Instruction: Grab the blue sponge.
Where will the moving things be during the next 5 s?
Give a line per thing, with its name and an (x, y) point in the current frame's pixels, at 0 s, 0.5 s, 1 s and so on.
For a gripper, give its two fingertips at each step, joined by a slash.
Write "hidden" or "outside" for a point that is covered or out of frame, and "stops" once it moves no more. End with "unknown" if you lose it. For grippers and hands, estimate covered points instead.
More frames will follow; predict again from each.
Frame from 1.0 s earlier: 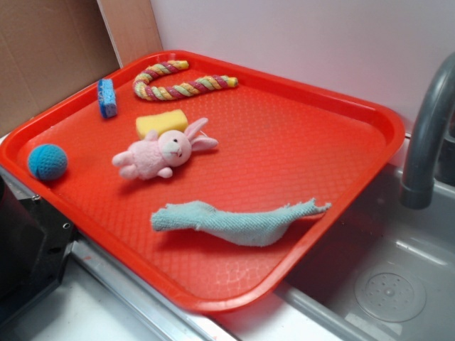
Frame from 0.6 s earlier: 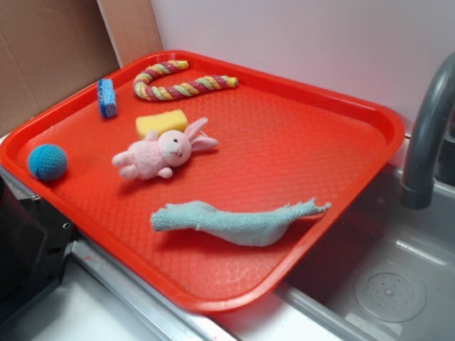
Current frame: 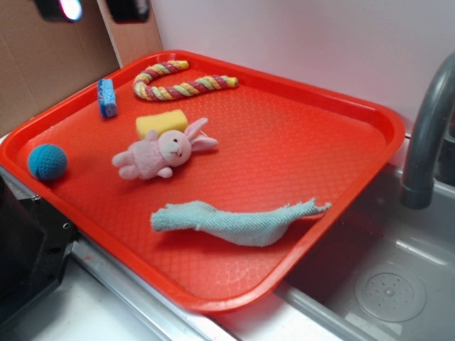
blue sponge: (107, 98) (107, 98) (107, 98) (107, 98) (107, 98) (109, 99) (104, 102) (95, 107) (95, 107) (95, 107) (90, 102)
robot's right gripper: (76, 25)/(131, 24) (91, 60)/(141, 55) (99, 69)/(146, 66) (103, 81)/(148, 79) (111, 91)/(153, 93) (125, 91)/(148, 94) (131, 93)/(143, 94) (80, 49)/(94, 49) (50, 33)/(91, 30) (51, 91)/(97, 87) (85, 112)/(126, 109)

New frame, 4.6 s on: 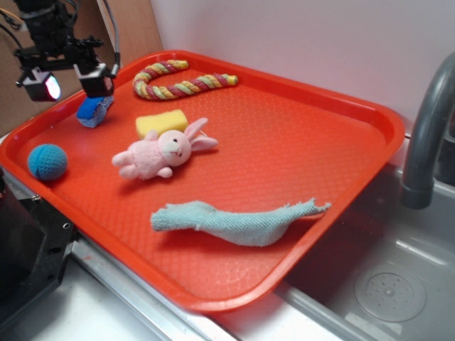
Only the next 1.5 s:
blue sponge: (95, 107) (89, 100) (84, 94) (80, 88)
robot's right gripper: (57, 97)/(101, 93) (93, 116)/(135, 116) (104, 123)/(136, 123) (76, 84)/(104, 84)

